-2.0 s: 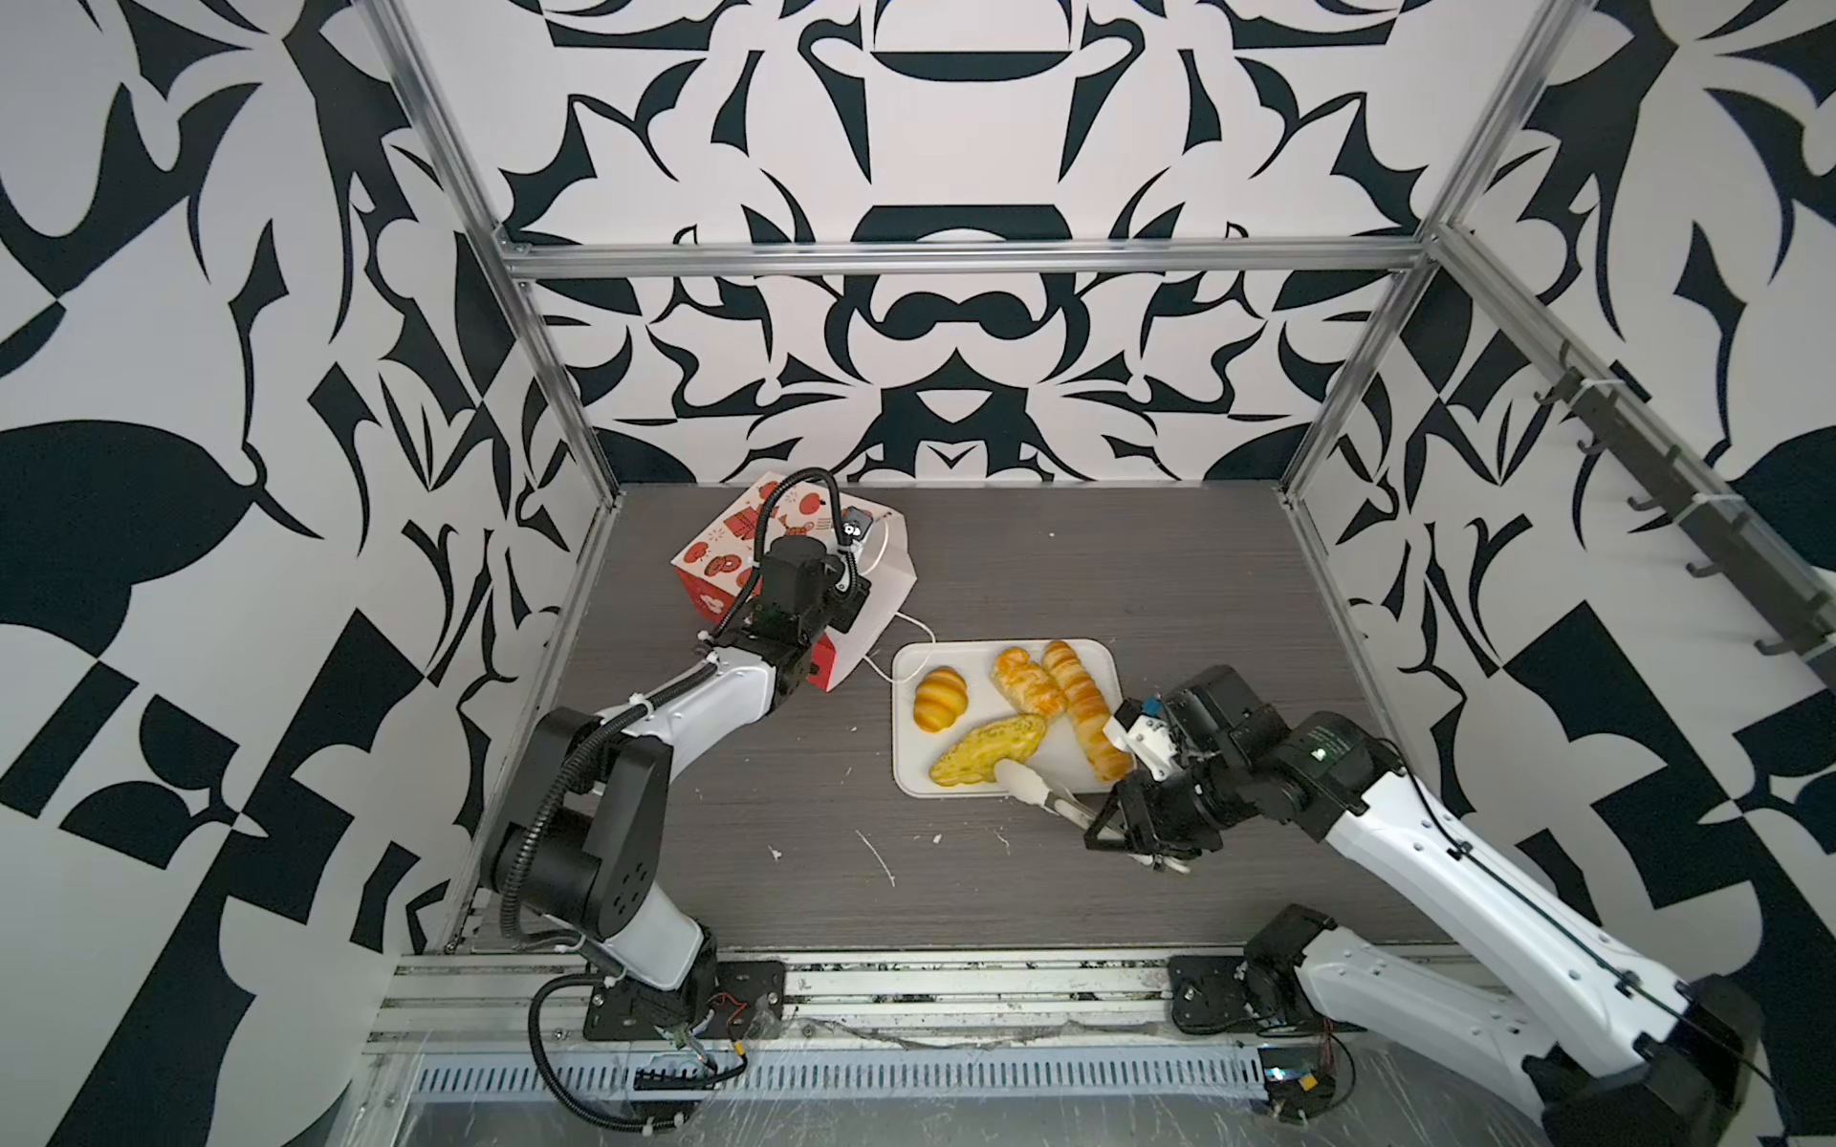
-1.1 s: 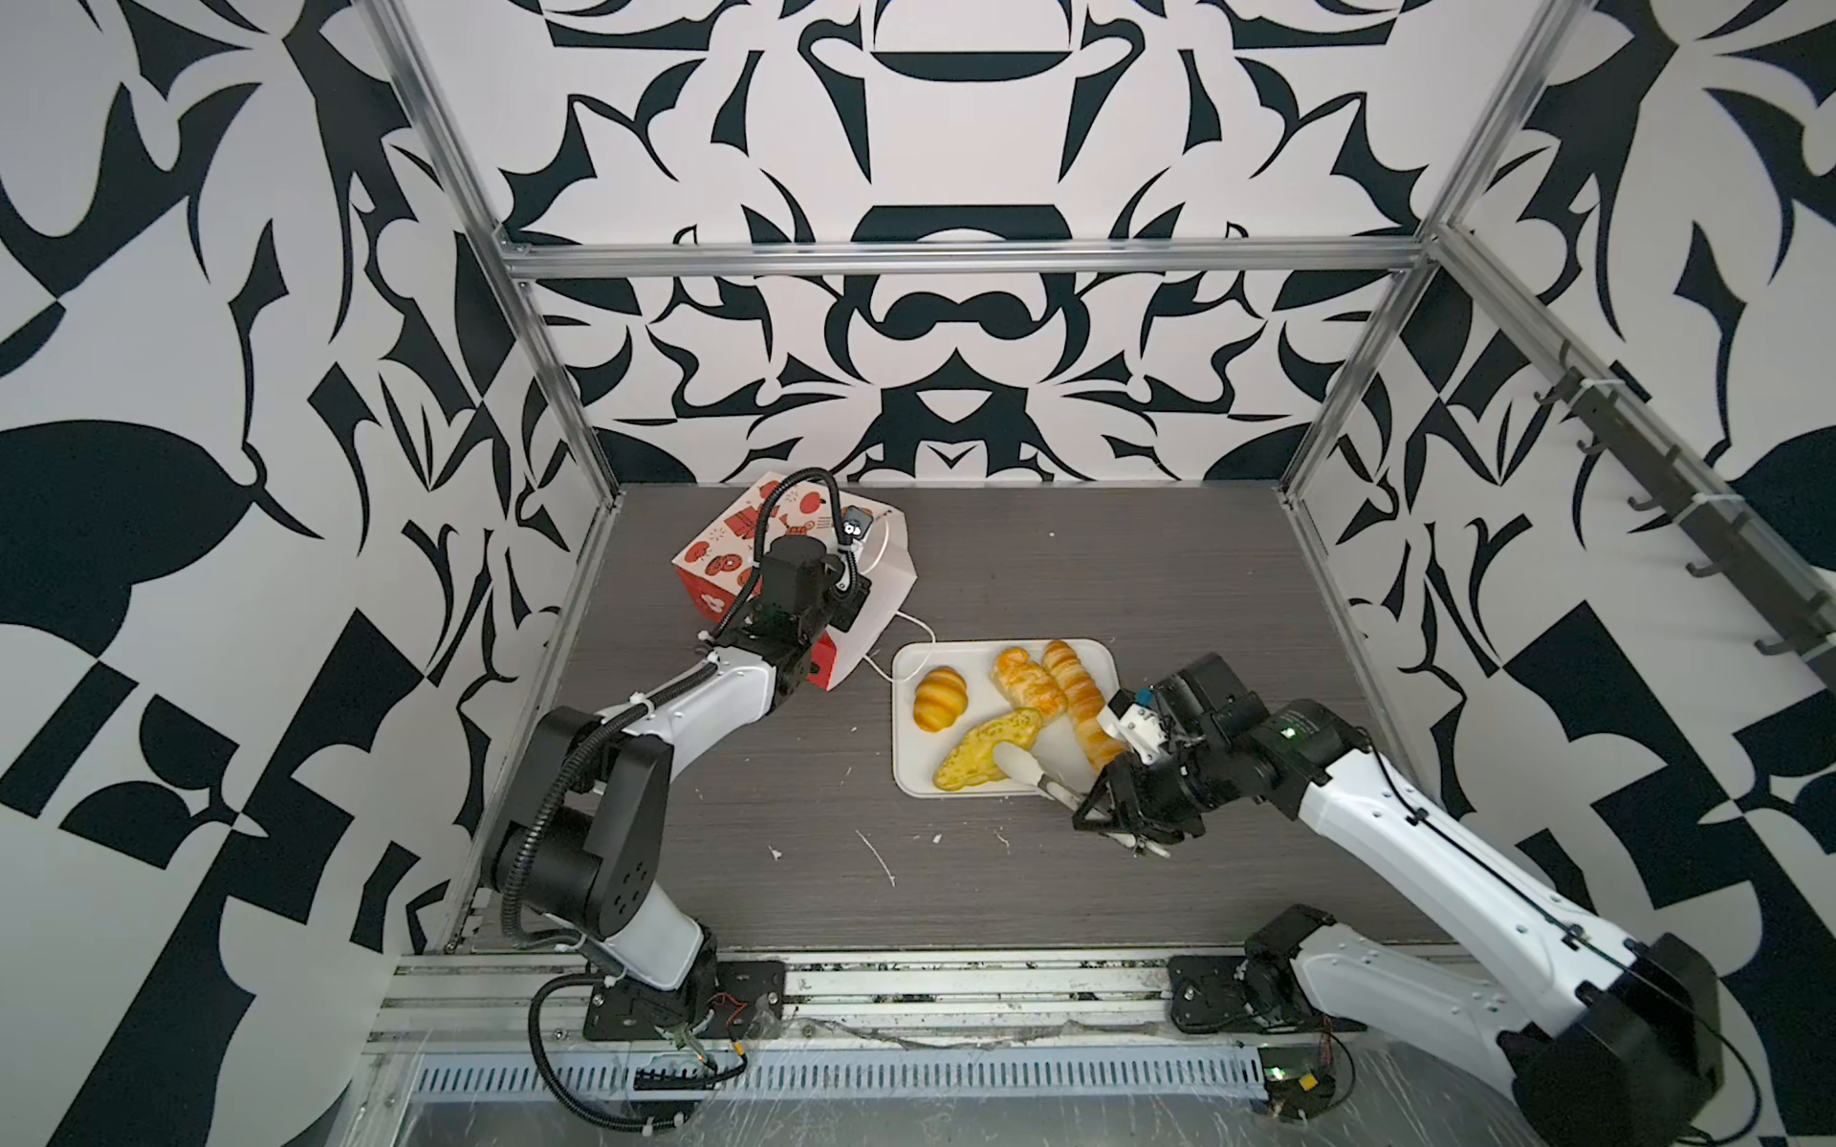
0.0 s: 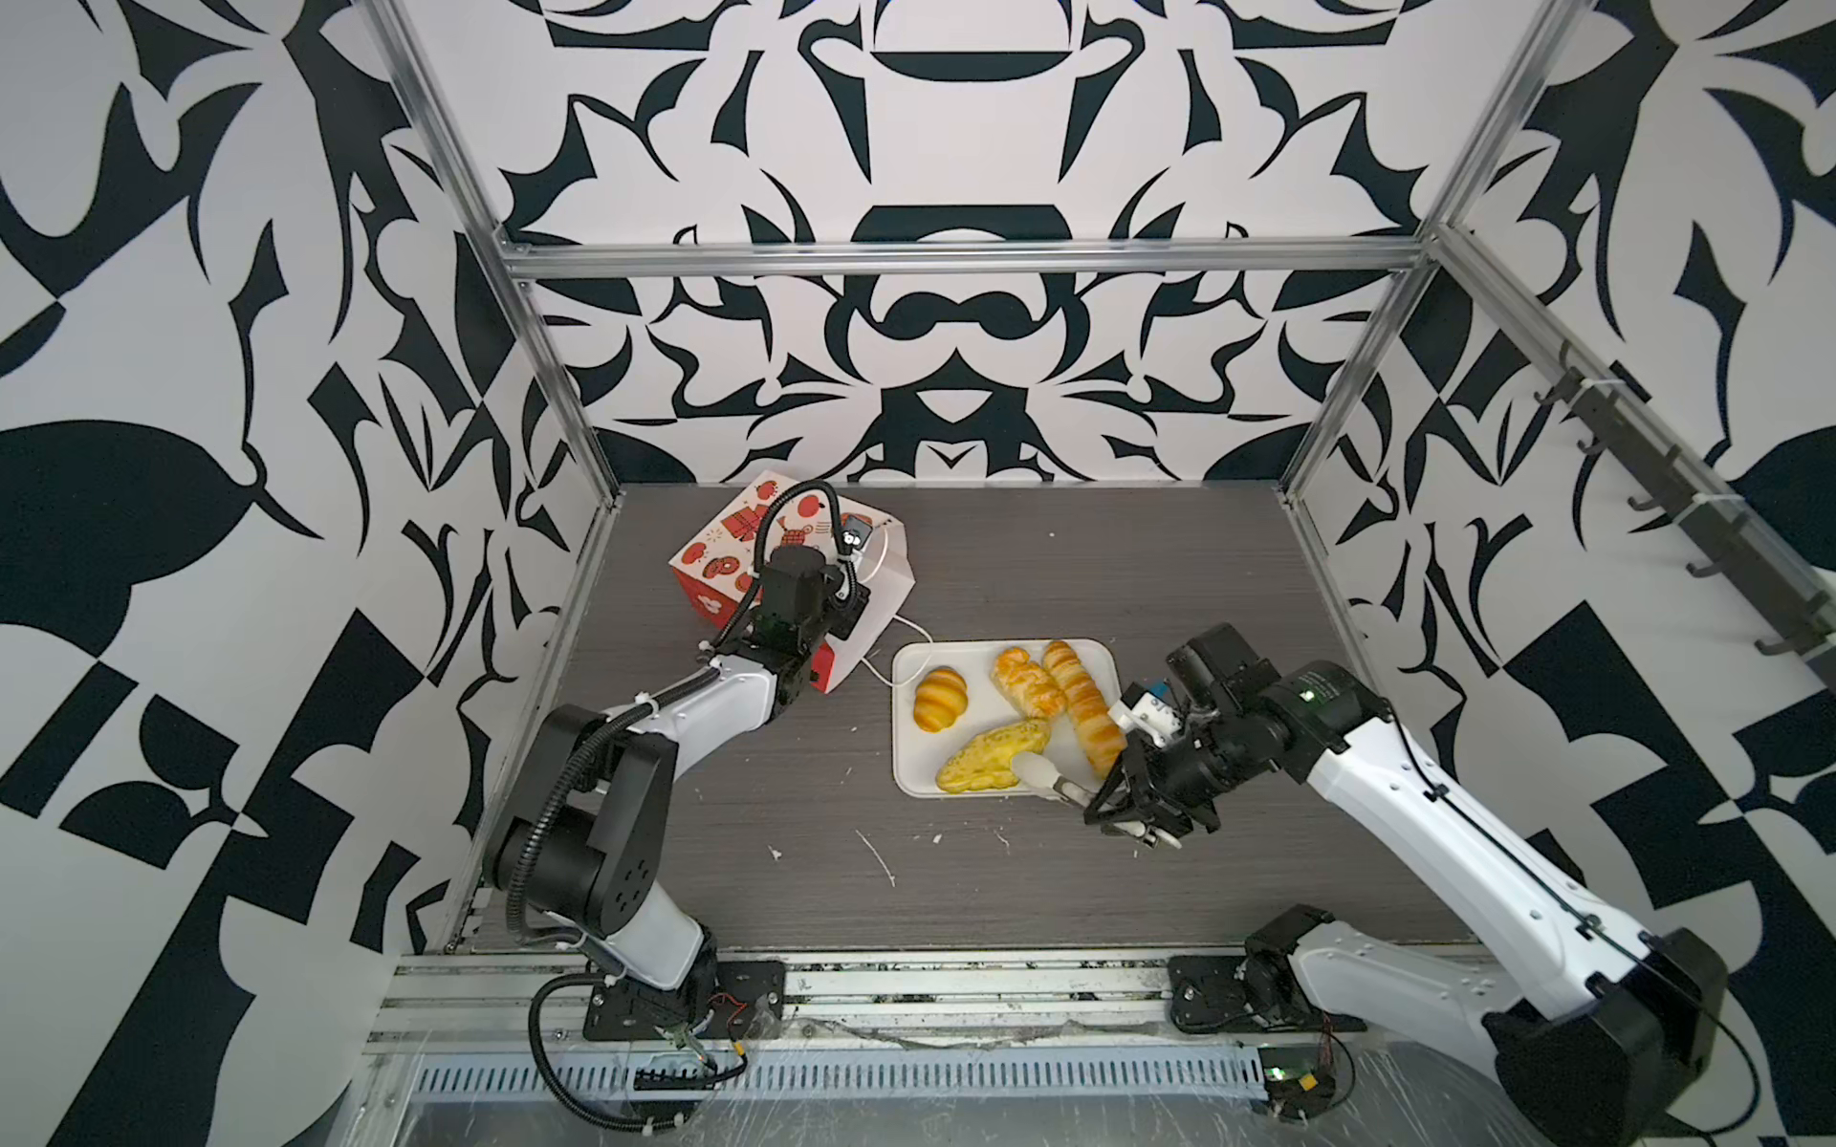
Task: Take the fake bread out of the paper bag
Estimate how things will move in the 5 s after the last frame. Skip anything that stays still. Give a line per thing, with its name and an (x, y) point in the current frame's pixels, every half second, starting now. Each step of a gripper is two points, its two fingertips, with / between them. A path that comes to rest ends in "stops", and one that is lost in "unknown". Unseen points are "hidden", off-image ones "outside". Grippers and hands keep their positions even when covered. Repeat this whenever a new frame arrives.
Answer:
fake croissant: (993, 757) (1001, 774) (999, 774) (993, 770) (984, 756) (955, 740) stops
white-tipped tongs: (1093, 800) (1093, 803) (1093, 786) (1088, 764) (1076, 736) (1061, 716) (1048, 707) (979, 685) (948, 646) (921, 647) (895, 648)
robot's right gripper: (1087, 818)/(1101, 826) (1084, 813)/(1099, 825) (1085, 790)/(1100, 806) (1078, 765)/(1096, 786) (1066, 739)/(1082, 760) (1048, 717)/(1063, 739) (1039, 712)/(1052, 730) (991, 704)/(1003, 705) (947, 661)/(958, 661) (915, 673)/(926, 673) (893, 658)/(904, 658)

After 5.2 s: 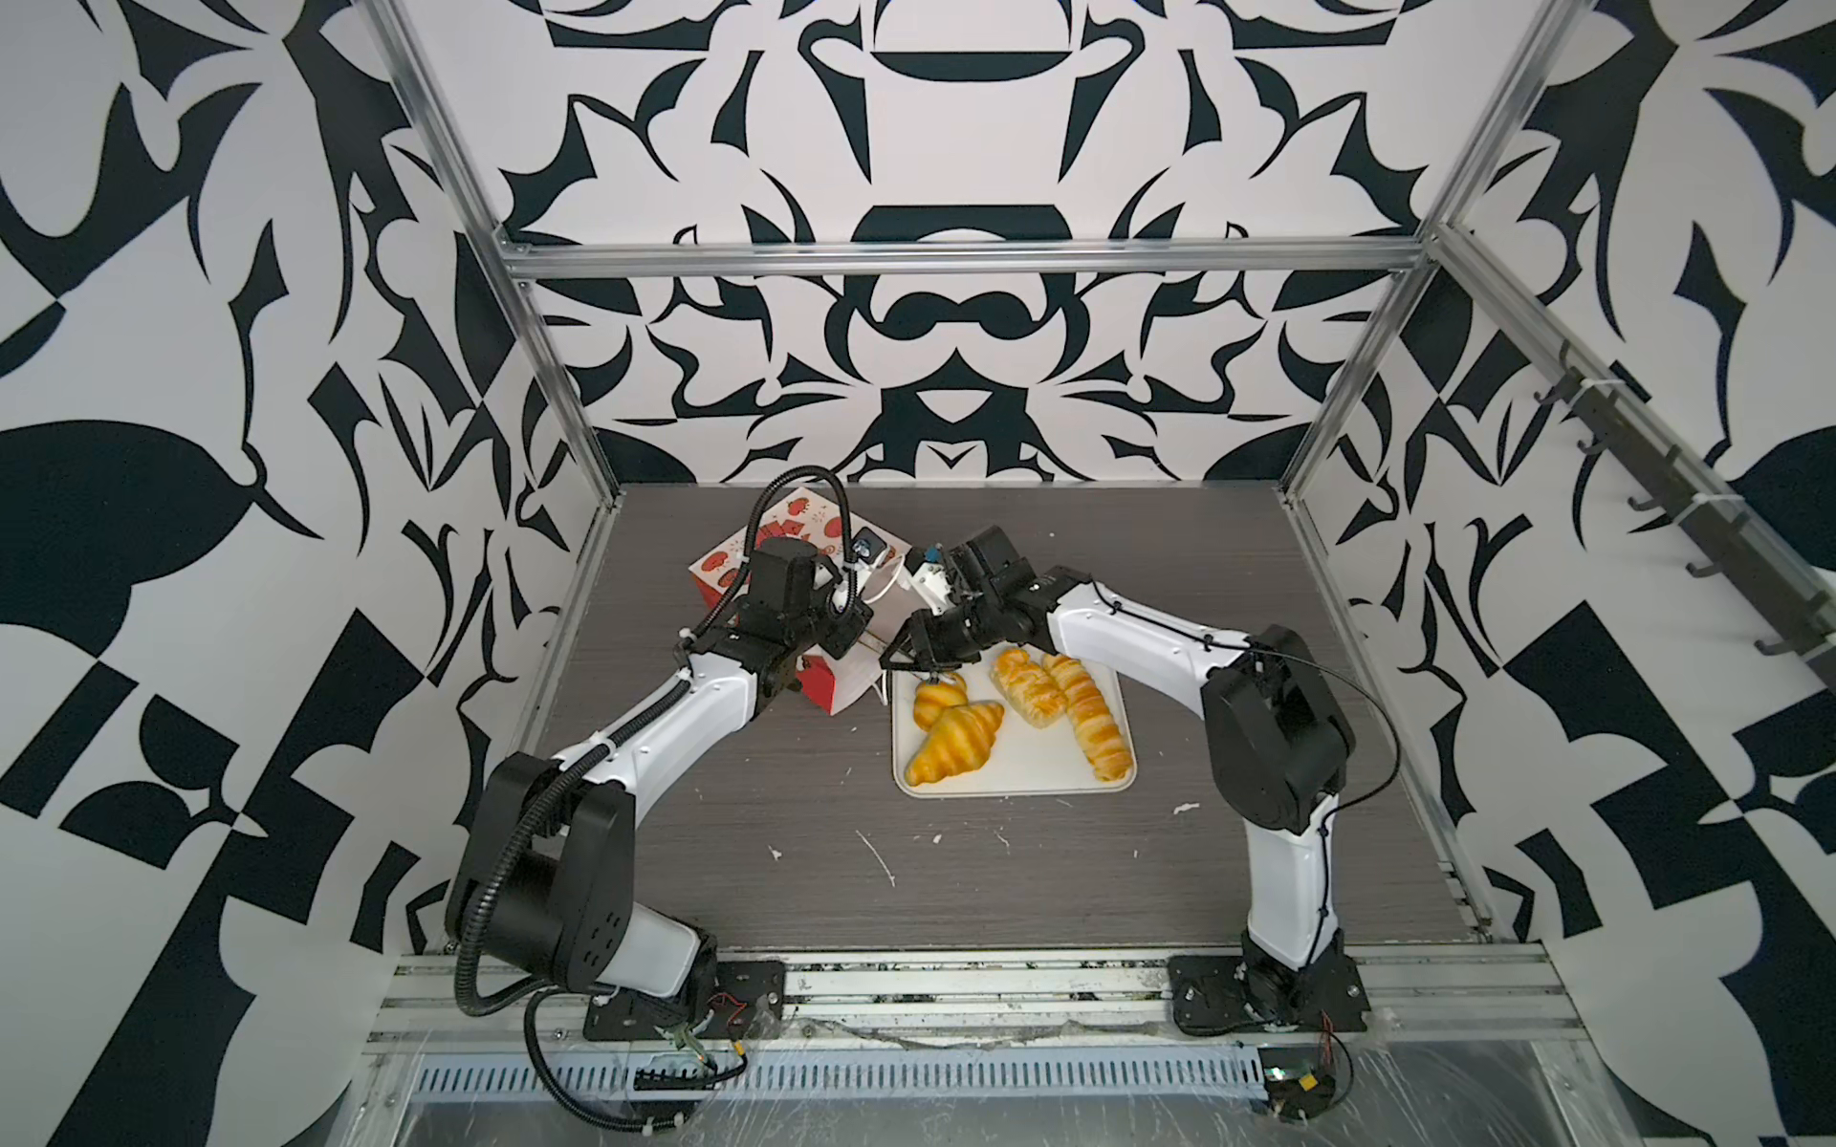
white-tipped tongs: (886, 648) (898, 637) (937, 626) (877, 649) (839, 675) (839, 676) (835, 676) (822, 662) (818, 645) (856, 651) (907, 651)
robot's left gripper: (858, 585)/(858, 585) (844, 579)/(844, 579) (840, 573)/(840, 573) (839, 573)/(839, 573) (835, 567)/(835, 567) (834, 570)/(834, 571) (829, 556)/(829, 556) (865, 534)/(865, 534) (877, 542)/(877, 542) (863, 560)/(864, 561) (862, 583)/(863, 583)
robot's right gripper: (882, 663)/(892, 662) (897, 654)/(909, 652) (943, 651)/(956, 648) (859, 660)/(872, 658) (833, 692)/(845, 691) (830, 689)/(841, 689) (830, 698)/(841, 698) (805, 664)/(812, 670) (807, 654)/(810, 662) (849, 668)/(859, 669) (907, 672)/(920, 668)

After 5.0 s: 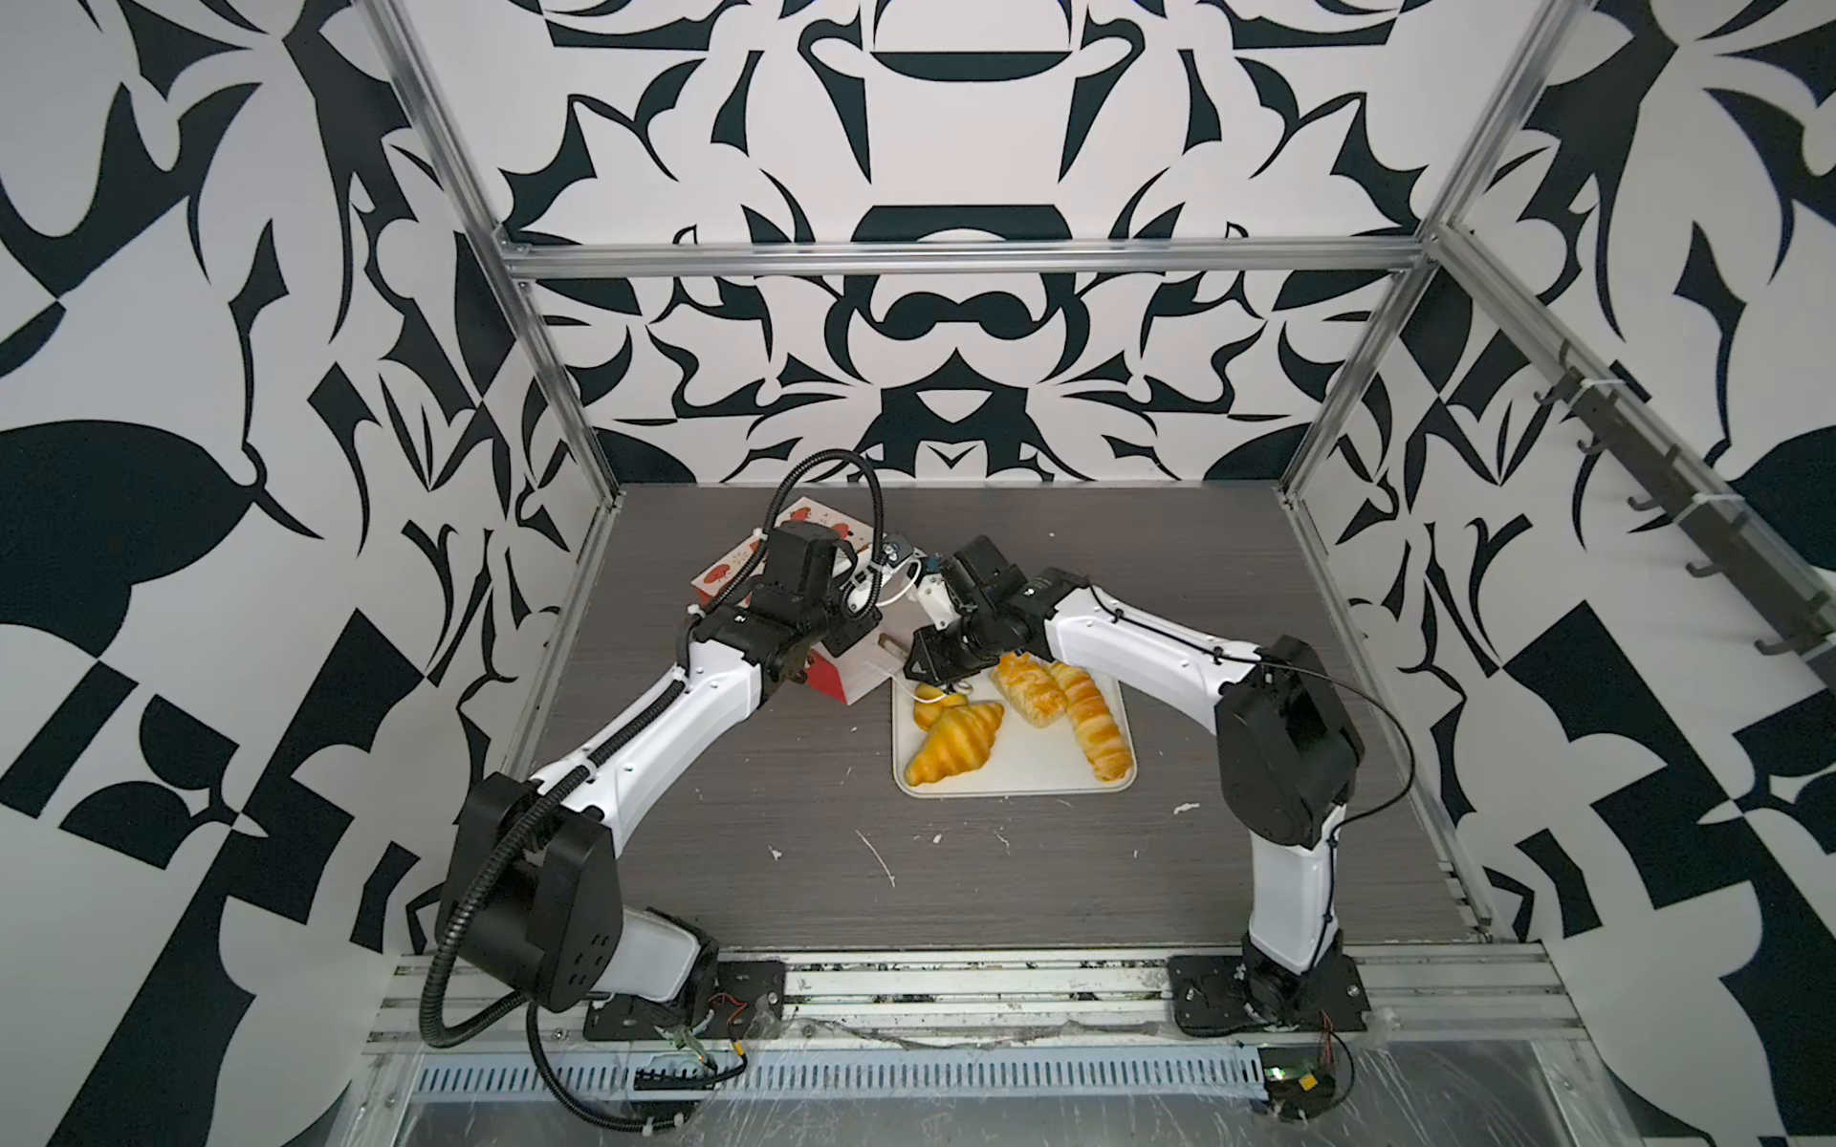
white-tipped tongs: (907, 651) (904, 648) (889, 637) (883, 634) (878, 635) (869, 643) (871, 645) (880, 647) (894, 655) (907, 664) (894, 653)
robot's right gripper: (907, 672)/(920, 668) (906, 662)/(924, 654) (894, 653)/(914, 652) (884, 645)/(905, 649) (877, 650)/(897, 654) (867, 651)/(887, 656) (871, 654)/(886, 658) (886, 660)/(898, 662) (914, 668)/(926, 669) (909, 680)/(924, 683) (896, 660)/(912, 670)

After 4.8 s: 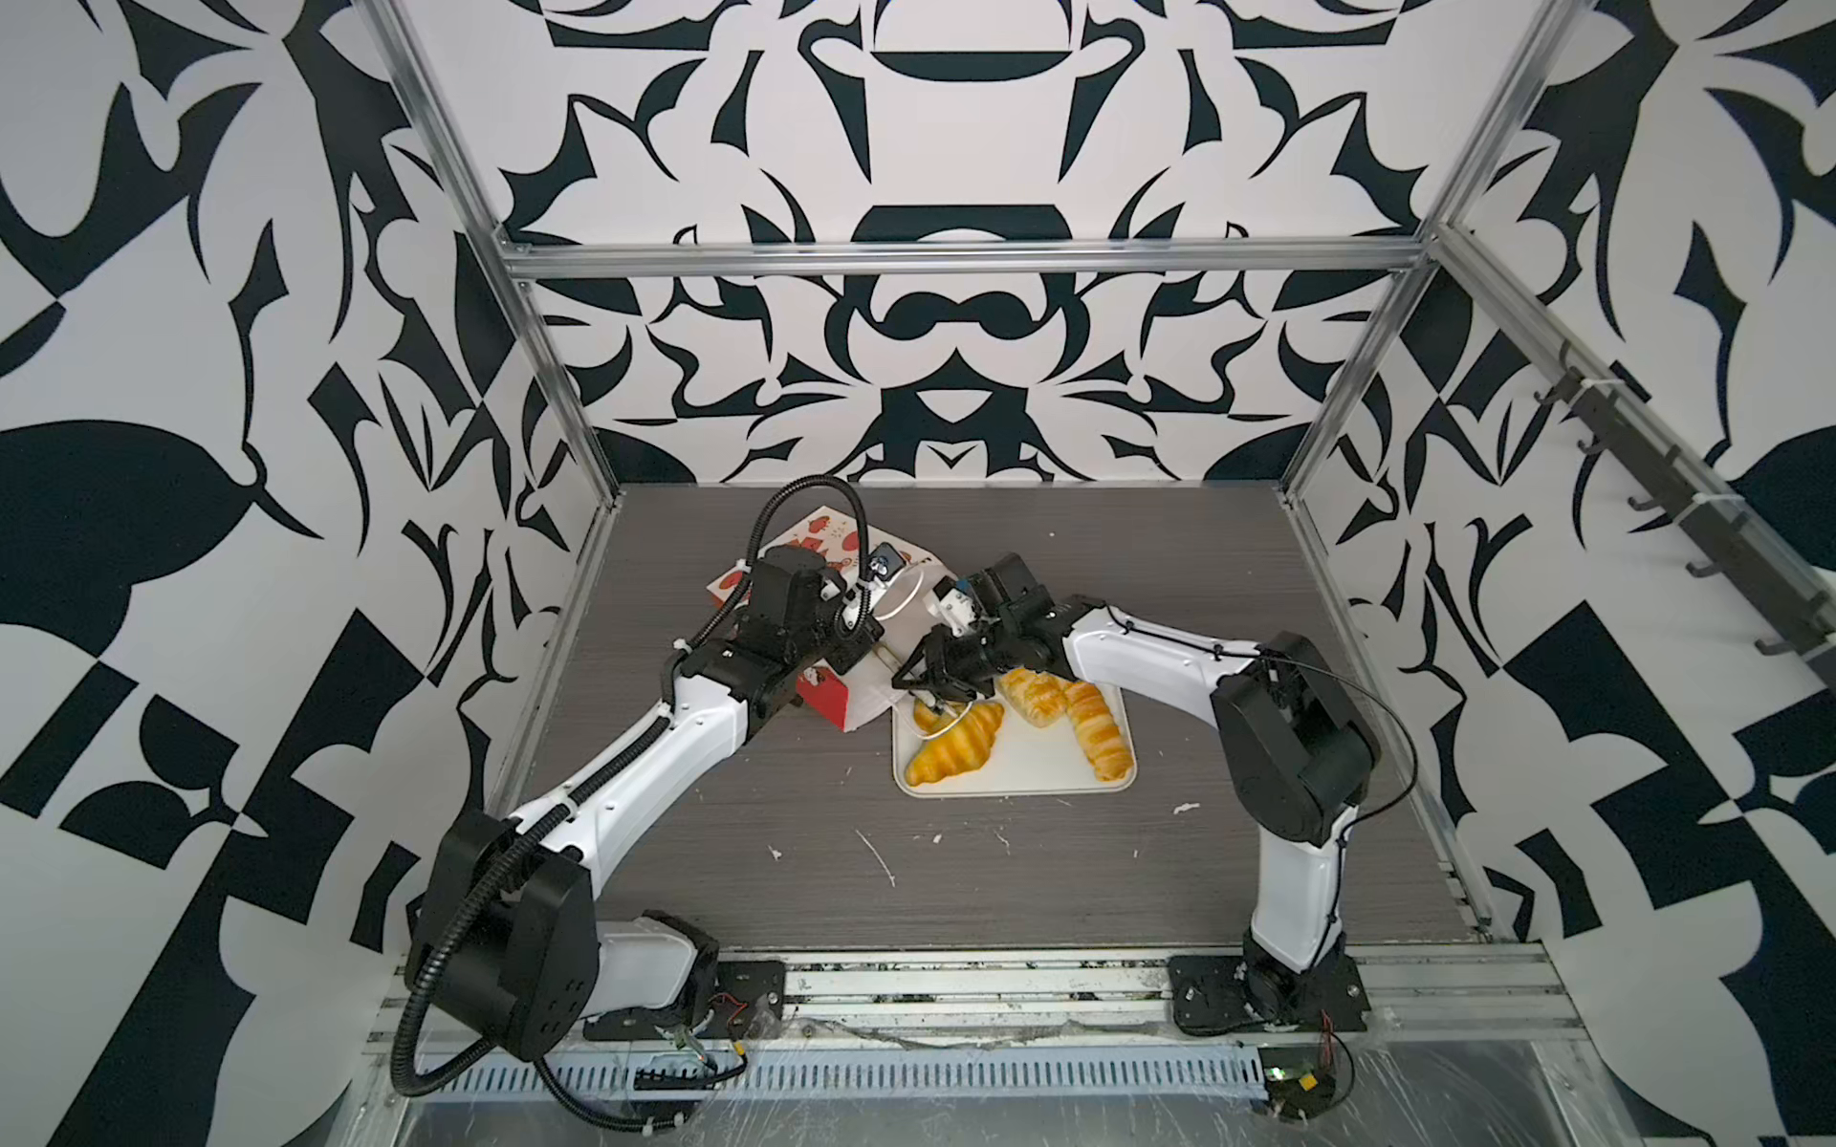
white-tipped tongs: (898, 662) (890, 642) (884, 628) (882, 624) (887, 630) (891, 635) (905, 639) (907, 639) (903, 636) (897, 628) (888, 618)
robot's right gripper: (896, 681)/(912, 687) (889, 650)/(905, 660) (881, 643)/(897, 654) (885, 639)/(902, 648) (887, 640)/(904, 647) (883, 641)/(894, 645) (906, 653)/(916, 657) (904, 660)/(917, 666) (900, 650)/(915, 659) (896, 653)/(912, 661) (884, 631)/(899, 640)

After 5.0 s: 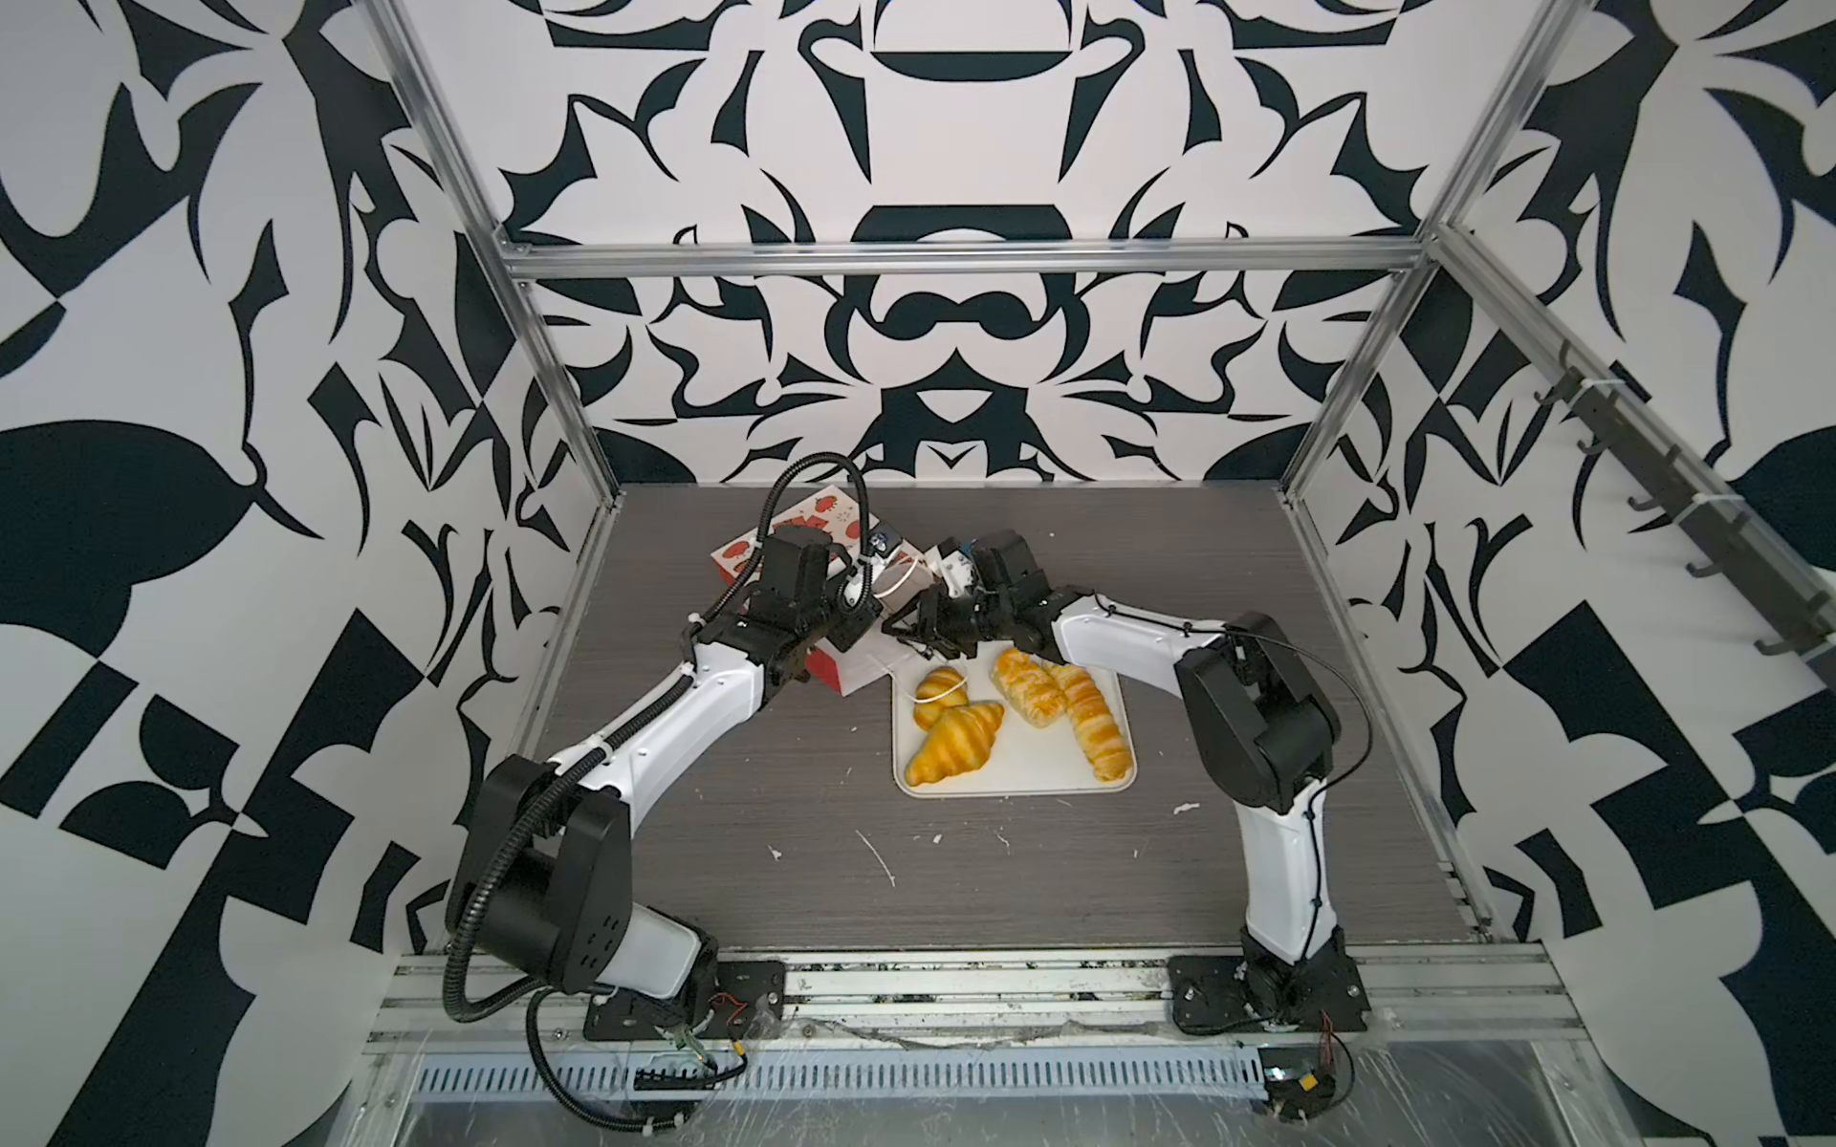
ring-shaped fake bread: hidden hidden hidden hidden hidden hidden (882, 626) (957, 660) (1033, 694) (1047, 743) (1044, 748)
white-tipped tongs: (886, 617) (880, 621) (867, 629) (858, 627) (865, 627) (896, 639) (950, 674) (1036, 731) (1122, 789) (1130, 826) (1125, 829)
robot's left gripper: (868, 578)/(868, 578) (867, 576)/(867, 576) (870, 567)/(870, 567) (873, 573)/(873, 573) (871, 576)/(871, 577) (871, 563)/(871, 563) (873, 565)/(873, 565) (856, 555)/(857, 555) (830, 525)/(830, 525) (823, 514)/(823, 514) (822, 510)/(822, 511)
robot's right gripper: (882, 629)/(897, 638) (878, 632)/(894, 642) (863, 651)/(878, 661) (852, 641)/(867, 652) (856, 645)/(867, 653) (888, 659)/(901, 664) (942, 675)/(953, 681) (1026, 719)/(1037, 723) (1115, 815)/(1130, 819) (1123, 851)/(1139, 856) (1115, 853)/(1132, 858)

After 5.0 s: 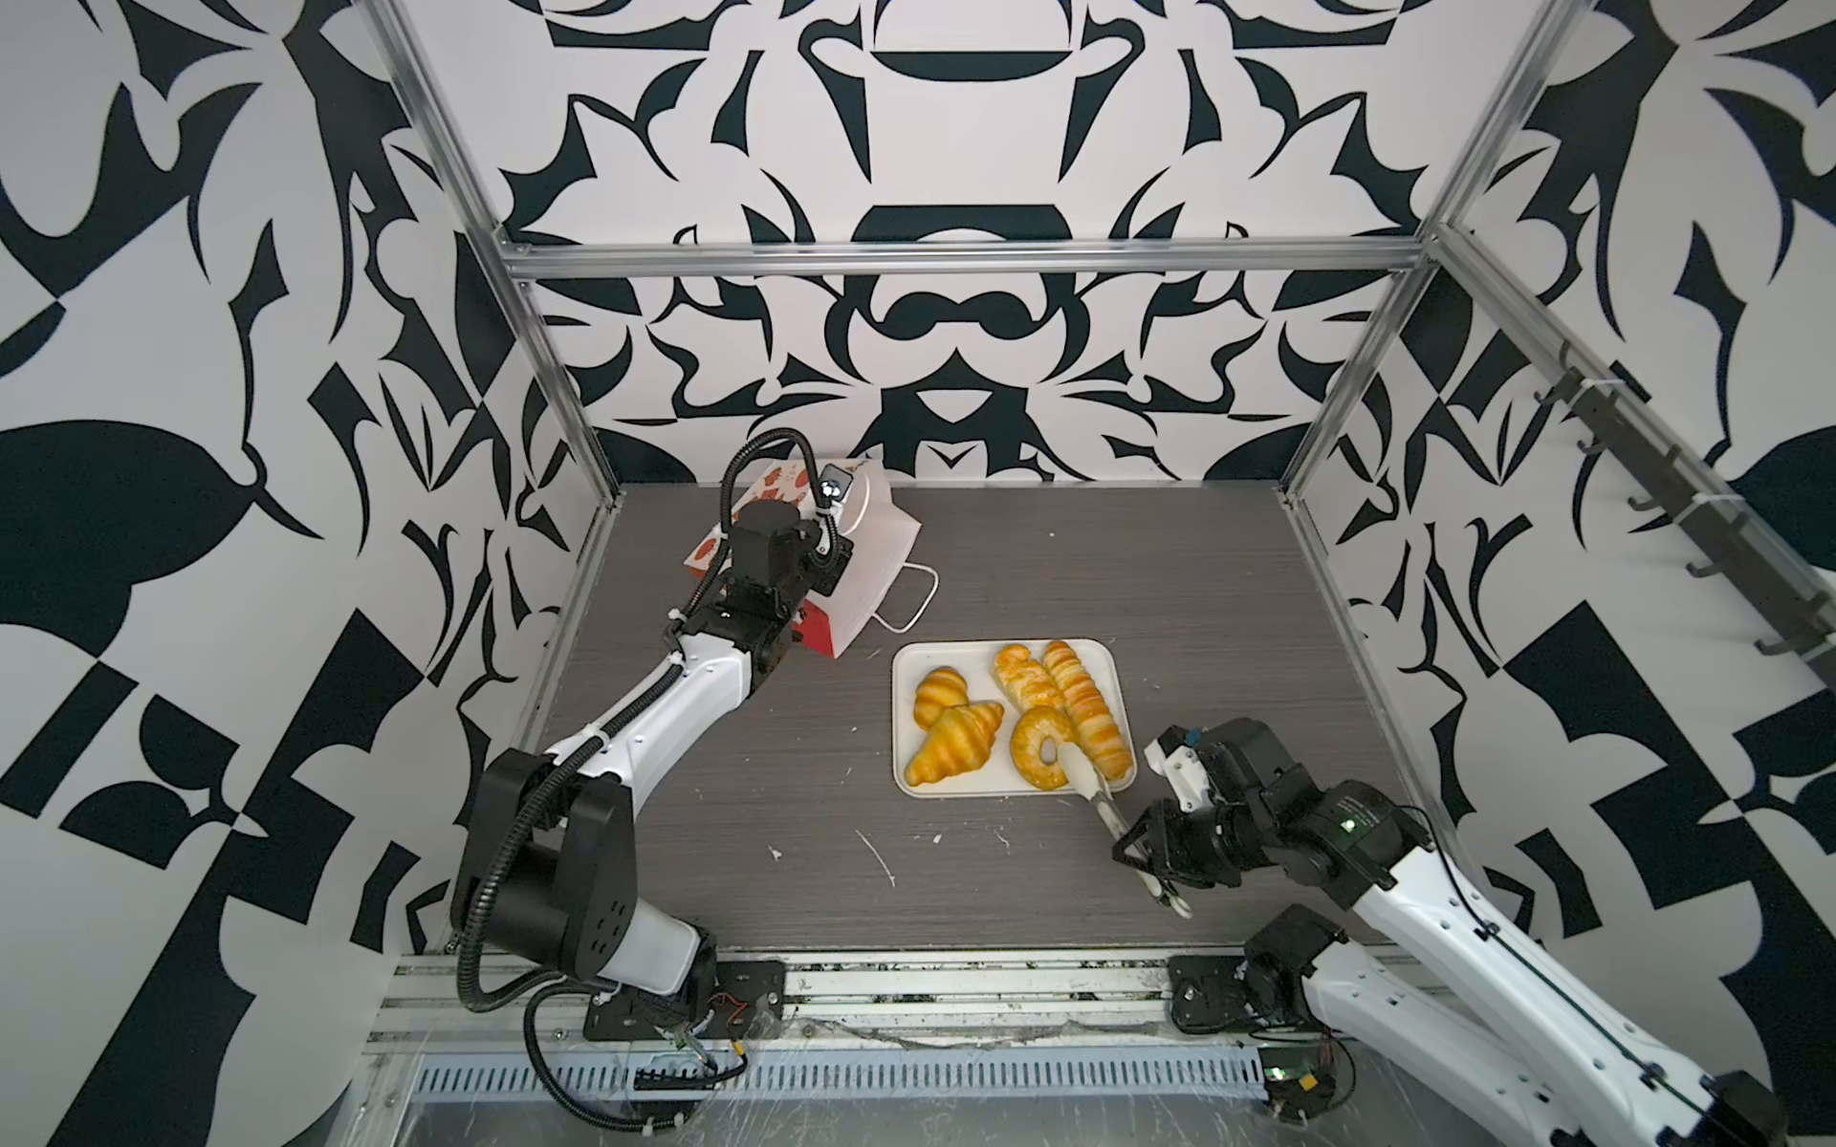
red and white paper bag: (809, 556) (811, 553) (812, 551) (814, 547) (831, 521) (843, 518) (849, 527) (849, 548) (842, 569) (818, 579) (818, 579)
white-tipped tongs: (1125, 829) (1134, 832) (1160, 826) (1210, 779) (1227, 711) (1227, 695) stops
robot's left gripper: (822, 510)/(822, 511) (822, 507)/(822, 508) (822, 506)/(822, 506) (821, 505)/(821, 505) (798, 477)/(799, 477) (795, 458)/(795, 458) (828, 480)/(828, 480) (834, 507)/(834, 507) (796, 524)/(797, 524) (739, 524)/(814, 522) (632, 521)/(729, 512)
robot's right gripper: (1115, 853)/(1132, 858) (1121, 856)/(1145, 863) (1148, 863)/(1168, 869) (1201, 797)/(1222, 801) (1219, 726)/(1239, 730) (1211, 716)/(1261, 729) (1233, 697)/(1288, 717) (1227, 708)/(1281, 728) (1227, 713)/(1281, 734) (1224, 712)/(1276, 732) (1225, 690)/(1275, 709)

